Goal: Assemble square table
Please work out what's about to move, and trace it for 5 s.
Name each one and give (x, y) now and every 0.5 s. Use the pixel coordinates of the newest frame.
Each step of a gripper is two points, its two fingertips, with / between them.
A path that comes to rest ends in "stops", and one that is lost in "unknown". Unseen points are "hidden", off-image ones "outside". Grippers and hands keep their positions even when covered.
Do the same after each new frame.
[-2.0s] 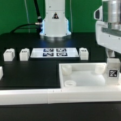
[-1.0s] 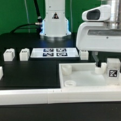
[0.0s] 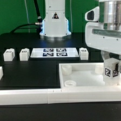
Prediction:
gripper: (110, 67)/(118, 70) (114, 67)/(117, 70) (116, 67)/(117, 70) (110, 67)/outside (101, 67)/outside (103, 67)/outside (108, 67)/(117, 70) (111, 67)/(114, 70) (112, 67)/(112, 70) (115, 61)/(116, 68) (116, 54)/(119, 61)

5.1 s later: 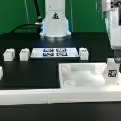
gripper: (116, 54)/(119, 61) (114, 54)/(118, 60) (108, 51)/(120, 55) (104, 51)/outside (96, 50)/(118, 50) (91, 52)/(111, 52) (86, 53)/(105, 53) (80, 53)/(97, 52) (76, 50)/(93, 50) (77, 51)/(93, 51) (78, 52)/(94, 53)

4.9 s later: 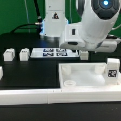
white table leg with tags: (84, 54) (84, 54) (84, 52) (84, 50) (84, 48) (82, 34) (82, 31) (83, 31) (83, 30) (78, 40) (70, 57)
gripper: (76, 52)/(93, 53) (79, 53)/(95, 55) (81, 54)/(91, 55) (82, 54)/(89, 55) (81, 50)/(88, 51) (79, 35)/(87, 36) (78, 28)/(87, 27) (76, 25)/(87, 25) (77, 18)/(90, 17) (74, 31)/(85, 31) (63, 48)/(75, 48)

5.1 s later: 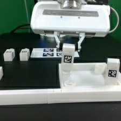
white table leg with tags: (68, 60) (70, 66) (71, 71) (72, 72) (72, 72) (72, 72) (72, 72) (72, 72) (71, 72) (70, 71) (70, 72)
gripper: (63, 50)/(74, 50) (67, 56)/(79, 57) (67, 62)/(78, 63) (64, 62)/(81, 63) (60, 62)/(85, 64) (57, 59)/(82, 60) (59, 59)/(84, 59) (58, 65)/(83, 66) (65, 65)/(76, 66) (66, 65)/(76, 67) (67, 65)/(70, 68)

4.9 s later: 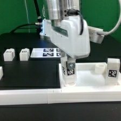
white table leg with tags: (69, 71) (72, 72) (72, 72) (72, 72) (71, 72) (70, 72) stops
gripper: (65, 65)/(70, 68) (72, 64)/(72, 68) (68, 62)/(83, 69) (61, 64)/(84, 68) (64, 67)/(82, 68) (68, 67)/(78, 69) (68, 67)/(71, 70) (70, 66)/(71, 72) (66, 67)/(82, 72) (59, 67)/(84, 68) (64, 68)/(76, 69)

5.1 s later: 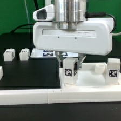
gripper: (65, 68)/(75, 69) (66, 67)/(73, 70) (71, 67)/(70, 70) (69, 66)/(77, 72) (65, 67)/(82, 71) (61, 68)/(84, 70) (67, 68)/(76, 70) (70, 67)/(74, 70) (74, 68)/(74, 71) (66, 66)/(80, 71) (61, 68)/(84, 70)

